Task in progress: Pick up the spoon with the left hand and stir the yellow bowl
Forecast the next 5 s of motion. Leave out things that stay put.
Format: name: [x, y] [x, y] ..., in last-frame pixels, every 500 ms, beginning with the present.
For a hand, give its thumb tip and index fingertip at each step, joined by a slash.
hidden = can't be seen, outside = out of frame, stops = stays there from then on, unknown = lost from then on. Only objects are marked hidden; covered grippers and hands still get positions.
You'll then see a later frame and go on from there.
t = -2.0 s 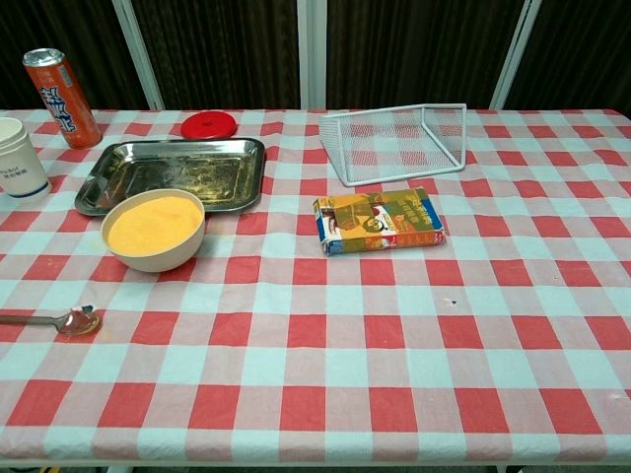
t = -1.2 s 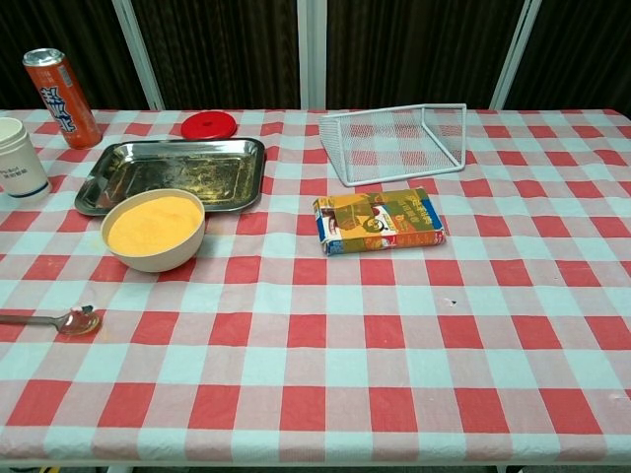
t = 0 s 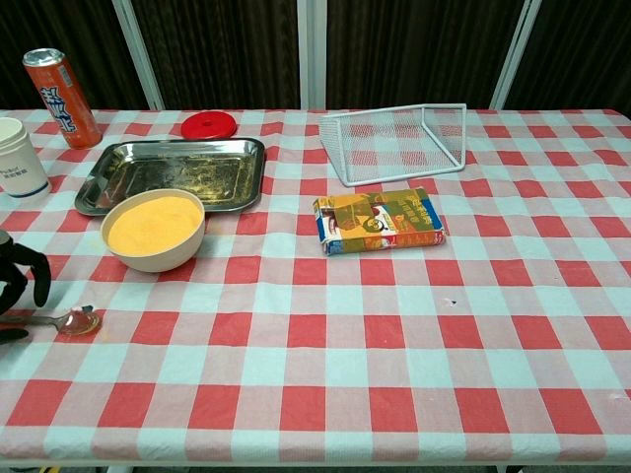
metal spoon: [47, 321] [47, 321] [44, 317] [10, 234] [72, 170] [125, 200] [120, 206] stops
left robot hand: [26, 334]/[0, 311] [29, 325]/[1, 313] [27, 320]/[0, 310] [0, 235]/[0, 215] [51, 167]/[7, 150] [108, 197]/[77, 181] [102, 200]/[73, 184] [97, 205]/[67, 184] [102, 211]/[74, 190] [103, 210]/[75, 191] [100, 205]/[72, 187]

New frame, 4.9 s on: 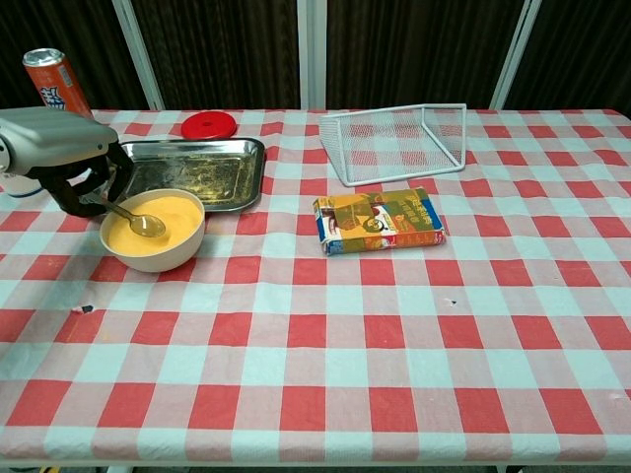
metal spoon: [120, 210] [110, 196] [115, 185] [125, 186] [136, 204] [134, 201] [126, 199] [125, 205] [128, 208] [120, 192] [120, 184]
left robot hand: [104, 209]/[76, 191] [89, 189]/[60, 171] [89, 169]/[65, 158] [104, 169]/[83, 158] [116, 191]/[96, 177] [114, 191]/[91, 175] [106, 190]/[84, 173] [105, 196]/[86, 180] [107, 199]/[86, 183] [96, 183]/[72, 169] [98, 172]/[73, 159]

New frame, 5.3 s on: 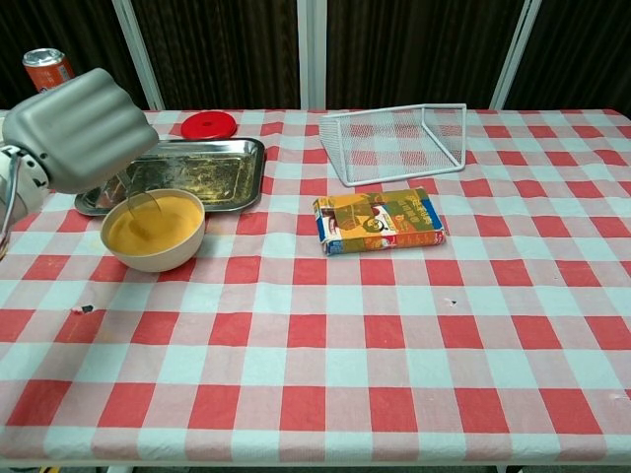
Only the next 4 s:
metal spoon: [126, 185] [128, 178] [127, 169] [108, 188] [135, 162] [146, 156] [150, 154] [154, 161] [158, 177]
left robot hand: [107, 172]/[86, 158] [110, 164]/[91, 147] [109, 155]/[92, 139] [94, 173]/[78, 156] [117, 147]/[100, 130] [126, 141]/[107, 125] [128, 144]/[105, 127] [122, 153]/[100, 133] [115, 160]/[96, 139]

